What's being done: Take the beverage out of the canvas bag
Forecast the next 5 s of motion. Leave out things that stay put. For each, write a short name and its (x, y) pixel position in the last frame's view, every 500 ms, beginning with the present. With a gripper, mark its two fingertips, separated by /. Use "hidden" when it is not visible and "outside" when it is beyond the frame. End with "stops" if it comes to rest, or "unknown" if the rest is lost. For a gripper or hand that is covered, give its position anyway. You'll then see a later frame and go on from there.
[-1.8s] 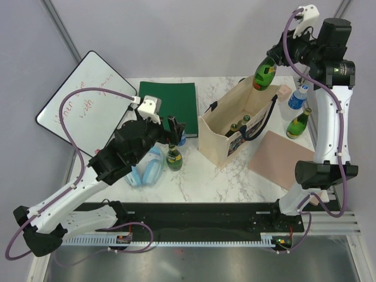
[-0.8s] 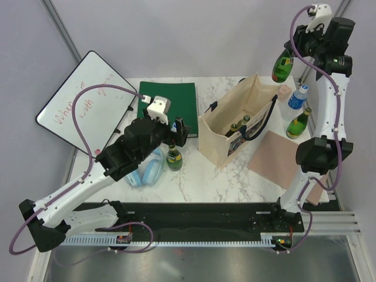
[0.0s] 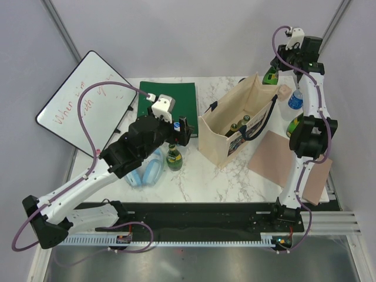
green glass bottle: (271, 77) (261, 85) (258, 87) (258, 87) hidden hidden (258, 87) stops
robot's left gripper: (173, 120)/(193, 127) (174, 118)/(194, 125) (186, 111)/(205, 119) (207, 109)/(224, 118) (217, 112)/(231, 120) (222, 114)/(234, 120) (231, 116)/(243, 123) (230, 122)/(242, 129) (228, 123)/(240, 130) (231, 128)/(236, 131) (229, 126)/(234, 130)
robot's right gripper: (271, 63)/(277, 62) (261, 76)/(266, 75) (259, 76)/(269, 73) (271, 55)/(287, 49) (250, 100)/(254, 95) (247, 128)/(248, 126) (246, 136)/(247, 133) (246, 138)/(247, 135) (245, 140)/(246, 136) (245, 140)/(246, 136) (244, 133)/(246, 129)

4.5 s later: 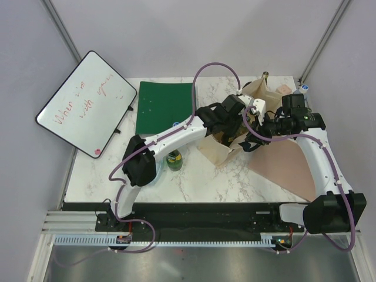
green Perrier bottle: (230, 136) (229, 135) (228, 124) (220, 117) (207, 119) (199, 142) (198, 159) (199, 164) stops
robot's left gripper: (231, 128)/(236, 131) (229, 126)/(234, 130) (230, 105)/(236, 109) (222, 95)/(228, 100) (210, 91)/(216, 96) (201, 119)/(207, 125) (202, 142)/(206, 147) (203, 147)/(207, 152) (203, 151)/(207, 155) (202, 151)/(206, 155) (199, 135)/(213, 147)
robot's right gripper: (245, 140)/(246, 136) (244, 133)/(246, 129) (245, 125)/(247, 122) (245, 122)/(247, 119) (244, 122)/(247, 118) (243, 122)/(246, 119) (243, 123)/(246, 119) (243, 124)/(245, 120) (243, 124)/(245, 121) (243, 125)/(245, 121) (244, 130)/(246, 126)

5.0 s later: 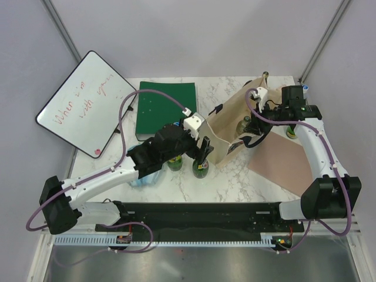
clear glass bottle: (241, 128) (241, 129) (241, 130) (242, 130) (243, 130) (243, 129) (242, 127) (239, 120) (243, 105) (257, 87) (269, 79)
robot's left gripper: (199, 135)/(213, 147) (210, 125)/(227, 136) (223, 135)/(227, 137) (226, 140)/(227, 140) (227, 140)/(227, 140) (226, 137)/(226, 138) (225, 137)/(225, 138) (224, 136)/(224, 137) (218, 132)/(219, 133) (215, 131)/(216, 131) (211, 130)/(212, 130)
robot's right gripper: (244, 130)/(246, 126) (245, 140)/(248, 135) (245, 138)/(248, 133) (247, 118)/(254, 112) (241, 120)/(250, 114) (239, 124)/(248, 118) (241, 121)/(245, 118) (239, 108)/(243, 105) (242, 93)/(246, 89) (263, 69)/(269, 66) (278, 49)/(283, 48)

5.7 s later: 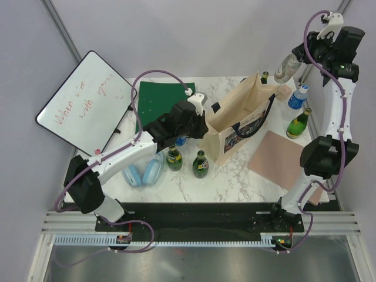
clear glass bottle: (287, 68) (274, 79) (270, 87) (270, 92) hidden hidden hidden hidden (271, 97) hidden hidden
beige canvas bag: (238, 120) (236, 120) (234, 120) (235, 120) (236, 122) (239, 125) (242, 125) (246, 125) (246, 128) (249, 124) (245, 126)
robot's left gripper: (206, 129)/(207, 129) (200, 127)/(201, 127) (196, 126)/(197, 126) (197, 127)/(198, 127) (205, 130)/(205, 130) (212, 139)/(212, 139) (213, 135)/(213, 135) (209, 134)/(209, 134) (212, 135)/(212, 135) (215, 136)/(215, 136) (218, 138)/(218, 138)
robot's right gripper: (294, 50)/(300, 49) (276, 66)/(281, 65) (271, 77)/(276, 76) (270, 87)/(277, 86) (274, 67)/(290, 59) (261, 107)/(276, 98) (265, 103)/(265, 103) (279, 108)/(279, 108) (274, 113)/(274, 113) (278, 103)/(278, 103) (276, 97)/(277, 96)

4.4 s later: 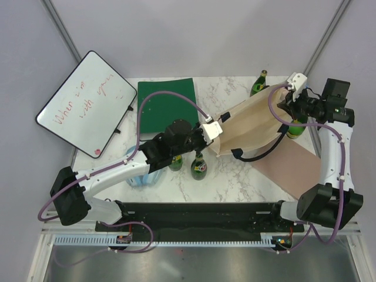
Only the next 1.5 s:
robot's left gripper: (215, 136)/(215, 136) (219, 138)/(219, 138) (205, 119)/(220, 126) (168, 101)/(189, 106)
robot's right gripper: (278, 104)/(278, 104) (278, 97)/(278, 97) (267, 91)/(284, 80) (296, 70)/(321, 71)

